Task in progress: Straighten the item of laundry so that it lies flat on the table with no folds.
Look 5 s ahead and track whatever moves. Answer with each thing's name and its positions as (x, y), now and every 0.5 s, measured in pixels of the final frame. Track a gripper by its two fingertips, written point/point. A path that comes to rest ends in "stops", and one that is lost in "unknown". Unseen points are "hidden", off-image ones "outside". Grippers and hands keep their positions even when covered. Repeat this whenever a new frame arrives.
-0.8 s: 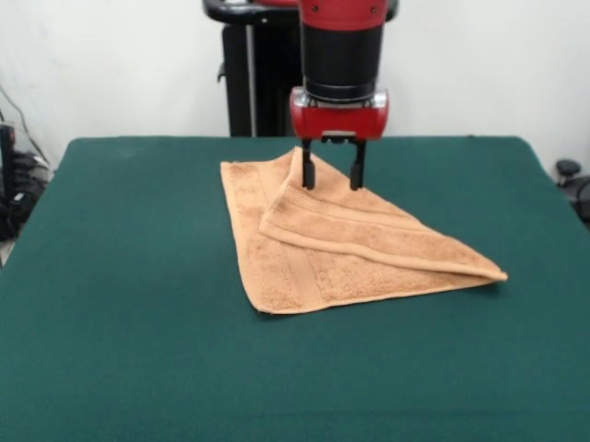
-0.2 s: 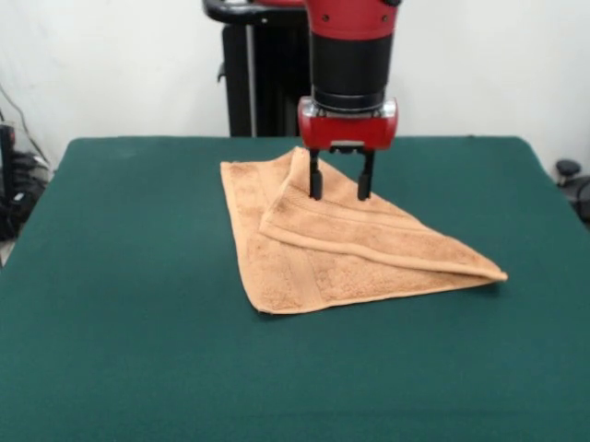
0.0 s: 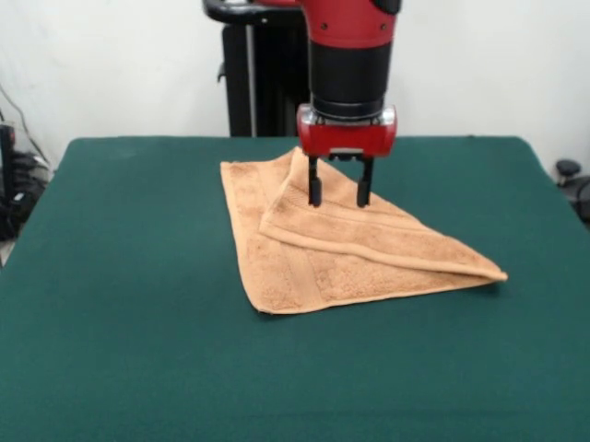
gripper: (360, 209)/(326, 208) (362, 247)/(328, 246) (383, 255)/(350, 256) (426, 264)/(391, 270) (440, 265)/(407, 273) (435, 249)/(400, 257) (402, 234)/(366, 241) (369, 230)/(334, 235) (354, 218)/(321, 221) (337, 209)/(305, 210) (309, 217)/(278, 217)

